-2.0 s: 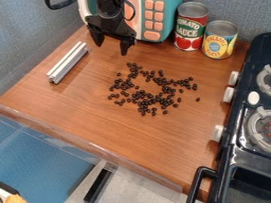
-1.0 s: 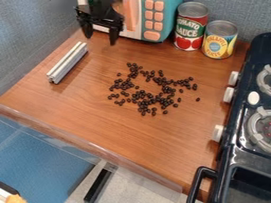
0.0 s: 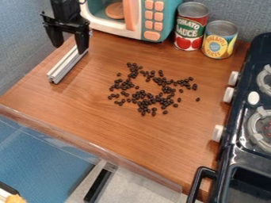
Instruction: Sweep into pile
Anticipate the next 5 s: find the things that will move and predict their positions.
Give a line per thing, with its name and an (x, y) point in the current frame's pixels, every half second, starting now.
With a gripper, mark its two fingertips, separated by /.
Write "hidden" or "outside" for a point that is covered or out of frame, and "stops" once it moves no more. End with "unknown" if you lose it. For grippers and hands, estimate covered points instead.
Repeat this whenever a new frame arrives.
silver metal bar: (68, 62) (68, 62) (68, 62) (68, 62) (68, 62) (70, 51) (90, 46) (128, 49) (160, 52) (180, 56) (193, 62)
black robot gripper: (58, 47)/(81, 54) (55, 49)/(78, 57) (56, 54)/(76, 61) (57, 60)/(74, 66) (58, 65)/(72, 70) (61, 54)/(77, 58) (82, 49)/(98, 52) (120, 54)/(136, 55) (151, 59)/(168, 58) (172, 64)/(189, 63) (185, 69)/(202, 68)

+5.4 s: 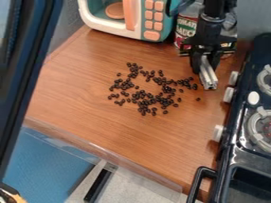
silver metal bar: (203, 67) (204, 74) (203, 78) (191, 79) (178, 80) (165, 81) (148, 81) (130, 81) (122, 81) (127, 77) (139, 70)
black beans: (150, 90) (150, 90) (150, 90) (148, 90) (145, 90) (141, 90) (133, 91) (124, 93) (118, 93) stops
black robot gripper: (196, 74)/(212, 72) (196, 80)/(212, 78) (195, 84)/(210, 81) (183, 86)/(198, 83) (170, 87)/(185, 84) (157, 88)/(172, 85) (140, 88)/(155, 85) (122, 88)/(138, 85) (114, 87)/(130, 84) (120, 84)/(135, 81) (133, 79)/(148, 75)

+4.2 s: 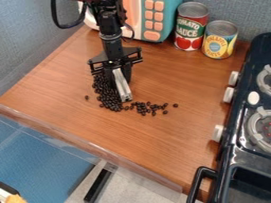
silver metal bar: (120, 81) (132, 74) (149, 73) (173, 81) (183, 92) (179, 96) (170, 96) (148, 96) (133, 94) (123, 92) (122, 92)
black beans: (116, 93) (116, 93) (116, 93) (116, 93) (116, 93) (116, 93) (116, 93) (114, 93) (110, 94) (106, 94) (105, 94)
black robot gripper: (112, 87)/(127, 84) (125, 82)/(140, 78) (142, 81)/(158, 78) (166, 88)/(181, 84) (174, 97)/(190, 93) (171, 102)/(187, 99) (162, 102)/(177, 99) (140, 101)/(156, 98) (125, 99)/(141, 97) (115, 97)/(132, 95) (113, 97)/(130, 95)

